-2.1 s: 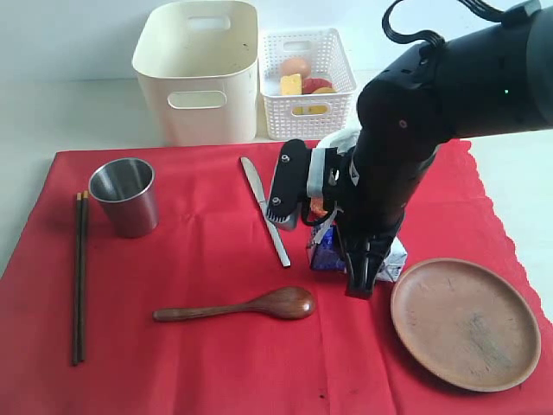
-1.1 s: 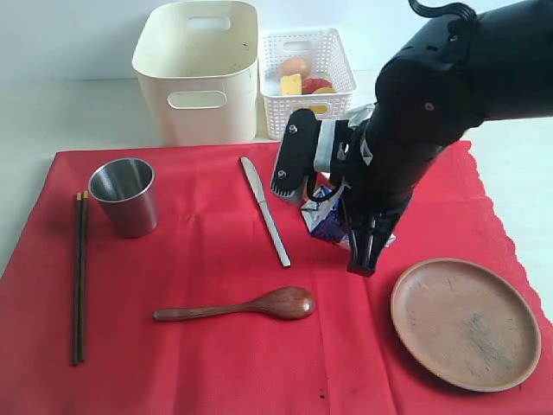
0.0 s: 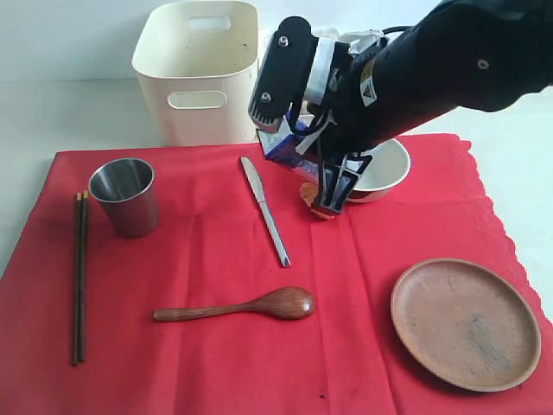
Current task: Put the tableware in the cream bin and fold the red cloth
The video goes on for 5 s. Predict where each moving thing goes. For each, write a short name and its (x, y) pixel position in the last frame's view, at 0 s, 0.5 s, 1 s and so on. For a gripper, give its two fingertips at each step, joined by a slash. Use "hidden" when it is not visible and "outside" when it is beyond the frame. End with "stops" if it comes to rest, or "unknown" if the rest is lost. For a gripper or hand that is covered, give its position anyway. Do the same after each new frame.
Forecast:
blue and white milk carton: (308, 152) (308, 124) (309, 73) (307, 36) (297, 54) (289, 71) (289, 71) (289, 71) (289, 71) hidden hidden
robot's right gripper: (307, 159)/(315, 134) (311, 121)/(319, 102) (317, 48)/(327, 31) (307, 27)/(317, 17) (292, 33)/(315, 12) (288, 33)/(330, 1) (317, 22)/outside (285, 162)/(299, 117) (300, 216)/(305, 167) (309, 222)/(312, 176) (310, 208)/(311, 184)

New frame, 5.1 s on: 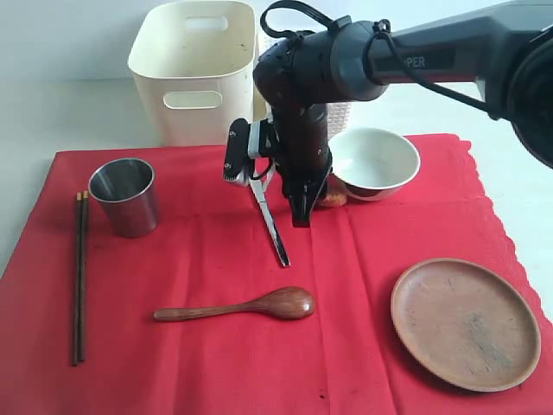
orange fried chicken piece: (327, 196) (270, 100) (308, 62) (317, 70) (314, 71) (306, 76) (306, 76) hidden hidden hidden hidden
robot's right gripper: (306, 209)/(307, 185) (242, 92)/(258, 68) (309, 16)/(334, 5) (301, 49)/(324, 41) (295, 48)/(327, 37) (294, 48)/(328, 36) (311, 36)/(345, 25) (355, 15)/(355, 15) (368, 65)/(368, 65) (405, 93)/(405, 93) (399, 95)/(403, 93)

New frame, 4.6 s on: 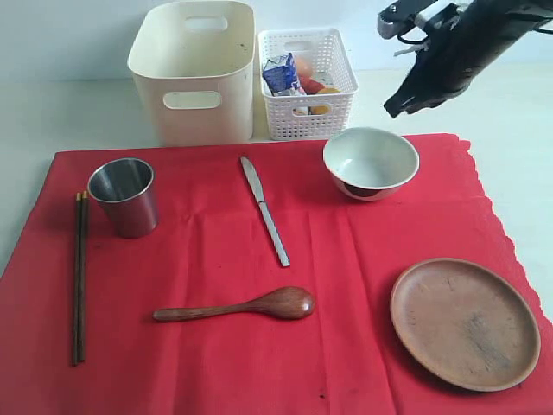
white ceramic bowl: (372, 163) (372, 163) (371, 163) (368, 162) (365, 161) (353, 152) (309, 107) (265, 63) (220, 19) (204, 18) (216, 82)
robot's right gripper: (403, 107)/(403, 107) (394, 103)/(407, 99) (368, 147)/(399, 130) (376, 148)/(399, 135) (378, 156)/(394, 146) (380, 144)/(384, 141) (350, 123)/(352, 123) (284, 35)/(286, 36) (255, 8)/(257, 8) (238, 3)/(241, 3) (228, 2)/(253, 1)

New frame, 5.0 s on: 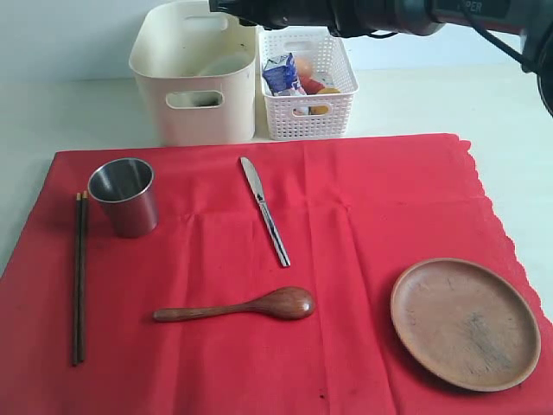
white ceramic bowl: (216, 82) (207, 81) (200, 80) stops
silver table knife: (264, 210) (264, 210) (264, 210) (264, 210) (264, 210) (264, 210) (264, 210) (265, 209) (264, 181) (243, 112) (209, 32)
robot's right gripper: (228, 2)/(253, 1) (225, 4)/outside (254, 32)/(254, 32) (268, 133)/(269, 133) (248, 179)/(259, 172) (250, 219)/(272, 199) (253, 219)/(276, 200) (259, 209)/(264, 204) (259, 183)/(264, 178) (229, 111)/(236, 106) outside

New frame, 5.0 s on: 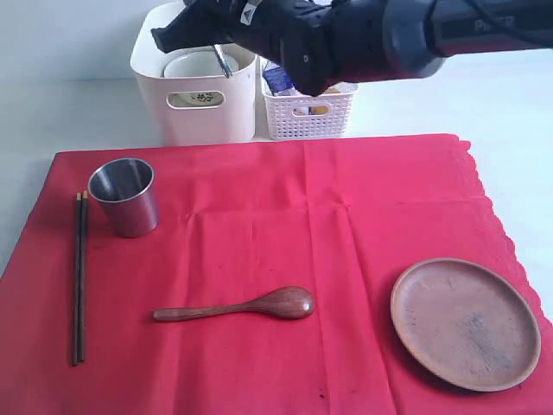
robot's right gripper: outside (194, 15)/(214, 8) (174, 33)/(211, 17) (137, 12)/outside (180, 84)/(194, 65) (201, 127)/(212, 107) (234, 81)/(243, 64) (252, 126)/(260, 108) (200, 255)/(203, 235) (210, 307)/(212, 295) (228, 333)/(236, 294)

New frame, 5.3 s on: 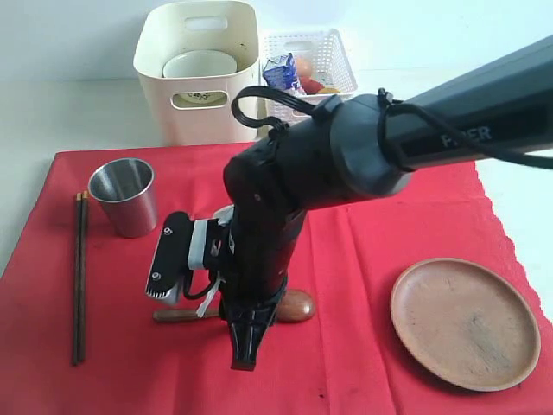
brown wooden spoon: (240, 306) (234, 246) (224, 153) (213, 60) (210, 53) (208, 52) (206, 52) hidden hidden hidden hidden
robot's right gripper: (242, 333)/(246, 299) (241, 305)/(242, 293) (221, 246)/(222, 234) (180, 63)/(186, 52) outside (170, 2)/outside (183, 17)/(194, 11) (179, 31)/(208, 15) outside outside (258, 1)/(258, 1)

